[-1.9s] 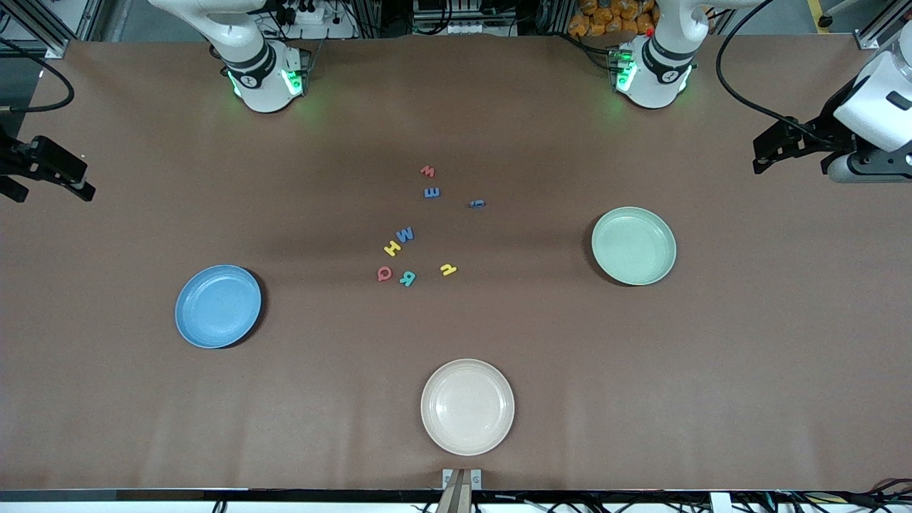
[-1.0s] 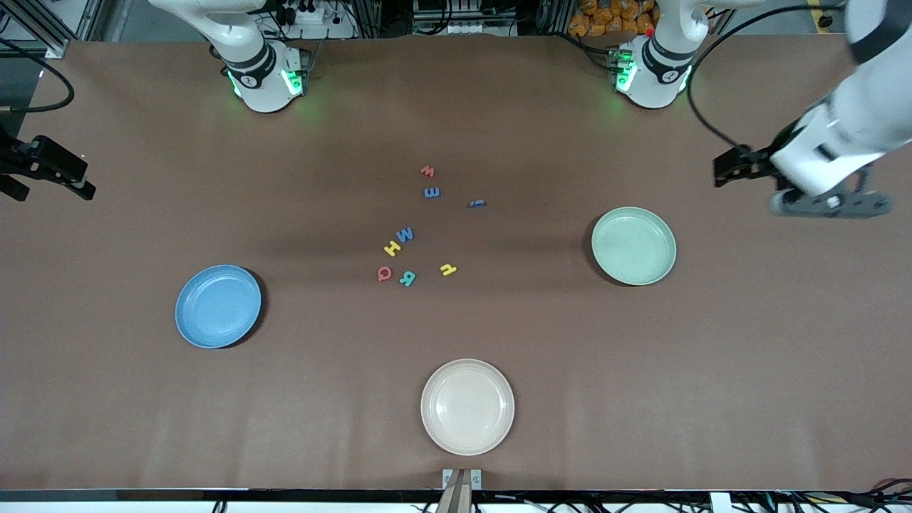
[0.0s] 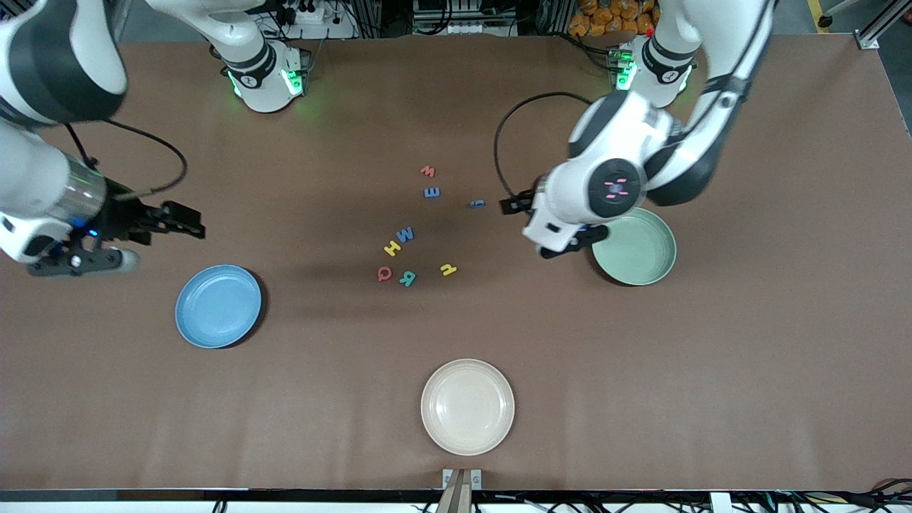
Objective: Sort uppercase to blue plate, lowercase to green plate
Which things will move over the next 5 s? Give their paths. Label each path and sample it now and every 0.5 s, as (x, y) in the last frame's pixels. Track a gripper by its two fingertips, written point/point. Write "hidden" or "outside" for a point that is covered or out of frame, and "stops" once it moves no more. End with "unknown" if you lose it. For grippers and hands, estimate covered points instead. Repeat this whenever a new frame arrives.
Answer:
robot's left gripper: (513, 204)/(554, 190) (466, 218)/(501, 202) (457, 230)/(489, 213) (456, 218)/(487, 201) (463, 206)/(495, 194) (461, 209)/(493, 196) (460, 206)/(491, 194) (467, 208)/(497, 198) (466, 202)/(491, 194) stops
robot's right gripper: (152, 239)/(202, 233) (236, 275)/(281, 272) (277, 284)/(319, 285) (314, 271)/(353, 276) (347, 263)/(384, 271) (352, 273)/(387, 281) (355, 271)/(389, 279) (359, 272)/(393, 280) (361, 271)/(395, 279) (370, 274)/(389, 279) (373, 276)/(385, 280)

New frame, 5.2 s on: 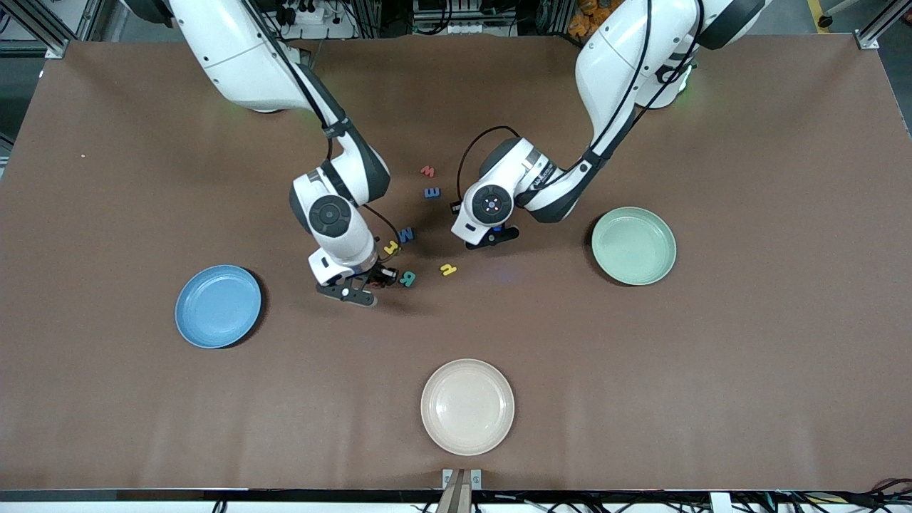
red letter Q: (383, 275) hidden hidden hidden hidden hidden (231, 294) stops
robot's left gripper: (466, 204)/(486, 198) (468, 204)/(483, 200) (469, 204)/(482, 200) (470, 208)/(484, 205) (483, 216)/(497, 211) (525, 220)/(539, 214) (599, 232)/(614, 227) (617, 227)/(633, 222) (602, 236)/(637, 226) (540, 244)/(573, 222) (497, 278)/(519, 249)
robot's right gripper: (370, 280)/(382, 283) (307, 297)/(321, 299) (239, 308)/(254, 308) (198, 310)/(218, 309) (191, 310)/(231, 307) (232, 305)/(272, 307) (294, 295)/(331, 304) (342, 291)/(376, 307) (367, 288)/(396, 310) (390, 280)/(418, 302) (395, 278)/(424, 297)

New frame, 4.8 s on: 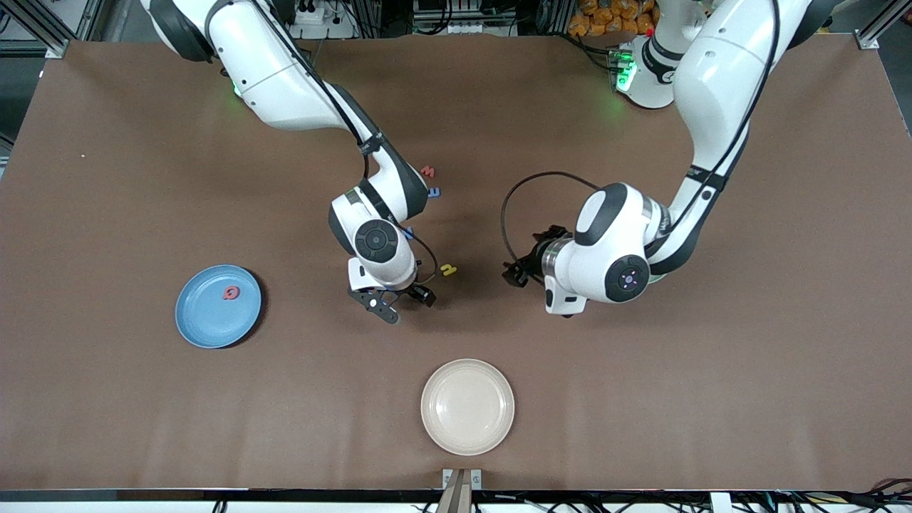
robot's left gripper: (506, 267)/(532, 239) (483, 298)/(497, 265) (476, 317)/(478, 280) (478, 322)/(480, 285) (452, 302)/(462, 265) (443, 289)/(455, 253) (436, 282)/(450, 248) (434, 284)/(449, 250) (435, 278)/(451, 246) stops
robot's right gripper: (394, 279)/(423, 299) (397, 275)/(427, 294) (395, 269)/(424, 288) (394, 268)/(423, 286) (403, 275)/(415, 283) (399, 282)/(408, 288) (318, 309)/(328, 314) (270, 309)/(281, 312) (219, 314)/(230, 315) (201, 313)/(218, 314) (190, 315)/(230, 316)

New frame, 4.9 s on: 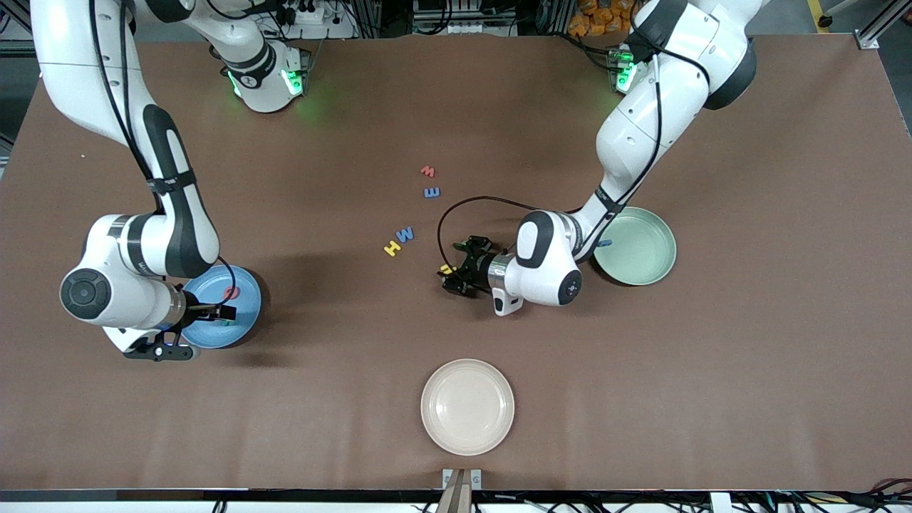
yellow lowercase letter: (447, 269) (451, 264) (453, 261) (452, 261) (467, 262) (494, 265) (527, 266) (578, 257) (614, 247) hidden hidden
robot's left gripper: (439, 274)/(453, 248) (441, 265)/(447, 253) (441, 263)/(446, 254) (441, 263)/(446, 254) (438, 261)/(444, 252) (459, 263)/(465, 253) (512, 266)/(519, 256) (562, 256)/(569, 247) (596, 243)/(604, 234) (617, 233)/(626, 225) (616, 233)/(628, 222)
robot's right gripper: (190, 314)/(230, 316) (188, 317)/(229, 319) (189, 318)/(229, 319) (191, 318)/(232, 319) (194, 318)/(234, 319) (195, 318)/(236, 319) (226, 315)/(267, 319) (292, 296)/(330, 305) (347, 272)/(380, 288) (364, 250)/(393, 268) (370, 240)/(398, 259)

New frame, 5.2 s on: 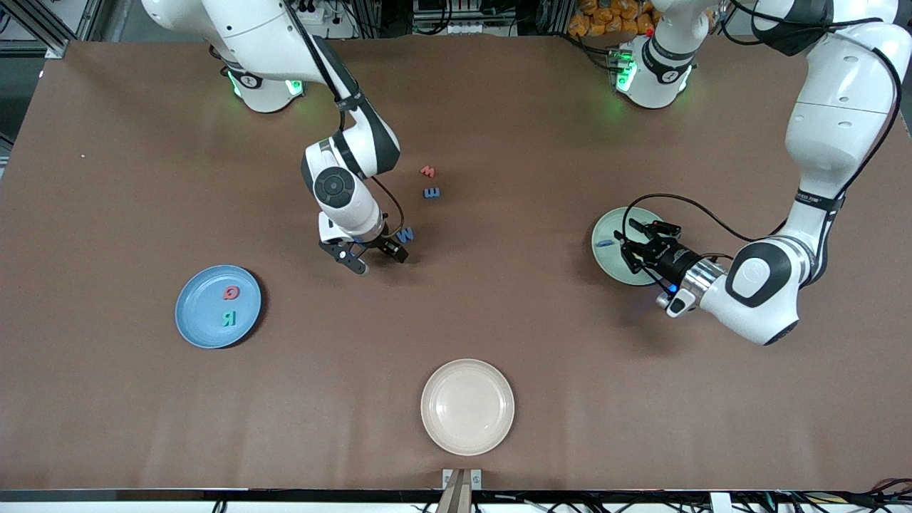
robot's left gripper: (615, 233)/(629, 222) (599, 235)/(616, 222) (556, 245)/(572, 230) (508, 236)/(522, 219) (460, 222)/(474, 203) (448, 212)/(463, 190) (417, 201)/(433, 180) (408, 173)/(427, 157) (420, 185)/(446, 172) (411, 191)/(447, 181) (406, 191)/(442, 183)
robot's right gripper: (370, 238)/(398, 257) (375, 236)/(402, 255) (377, 238)/(403, 257) (384, 243)/(402, 257) (390, 247)/(401, 254) (331, 277)/(343, 283) (258, 291)/(272, 294) (205, 298)/(219, 299) (178, 300)/(205, 300) (173, 299)/(212, 300) (175, 299)/(215, 300)

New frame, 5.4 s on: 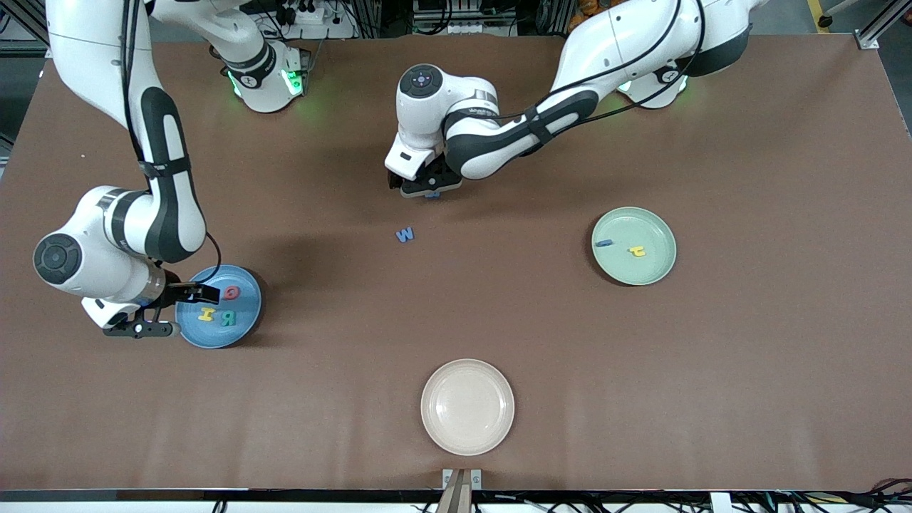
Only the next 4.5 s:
robot's left gripper: (404, 192)/(440, 185) (411, 202)/(445, 194) (411, 195)/(444, 187) (417, 200)/(446, 192) (420, 199)/(443, 193) (419, 195)/(440, 190) (421, 193)/(435, 190) (425, 202)/(438, 197) (418, 210)/(432, 204) (428, 233)/(442, 227)
robot's right gripper: (176, 300)/(215, 300) (178, 299)/(217, 300) (181, 298)/(219, 298) (185, 297)/(223, 297) (185, 297)/(224, 297) (185, 297)/(224, 297) (186, 297)/(224, 297) (190, 296)/(229, 297) (215, 295)/(253, 298) (270, 288)/(308, 290)

